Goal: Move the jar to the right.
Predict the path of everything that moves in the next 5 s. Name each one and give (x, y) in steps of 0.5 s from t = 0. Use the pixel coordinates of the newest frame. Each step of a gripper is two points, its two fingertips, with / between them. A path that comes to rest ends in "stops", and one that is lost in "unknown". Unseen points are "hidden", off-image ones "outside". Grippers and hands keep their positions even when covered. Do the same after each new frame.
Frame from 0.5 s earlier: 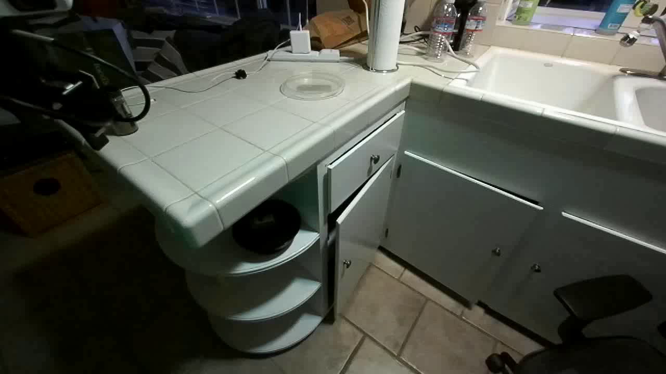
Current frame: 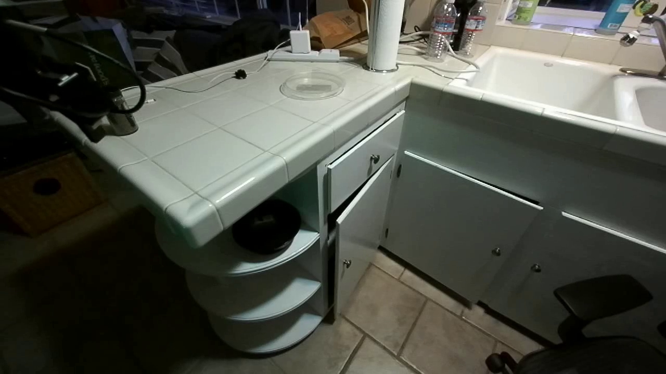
small dark jar with black lid: (119, 114) (119, 114) (119, 114) (119, 114) (119, 114) (119, 114) (118, 112) (147, 84) (174, 60) (182, 59) (191, 59)
black robot gripper: (97, 137)/(121, 110) (98, 125)/(119, 104) (100, 113)/(118, 98) (101, 102)/(117, 93) (106, 109)/(121, 98) (111, 116)/(125, 104) (115, 115)/(126, 104) (145, 87)/(156, 78) (170, 59)/(180, 51) (177, 56)/(187, 48) (186, 55)/(197, 48)

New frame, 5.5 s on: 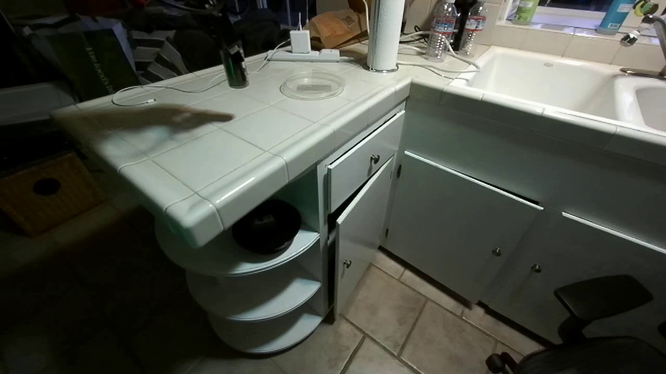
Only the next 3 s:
small dark jar with black lid: (234, 65) (274, 78) (298, 87) (303, 89) stops
black robot gripper: (230, 62)/(240, 55) (271, 74)/(280, 67) (295, 83)/(304, 76) (299, 84)/(309, 77) (292, 79)/(303, 71) (257, 58)/(277, 45) outside

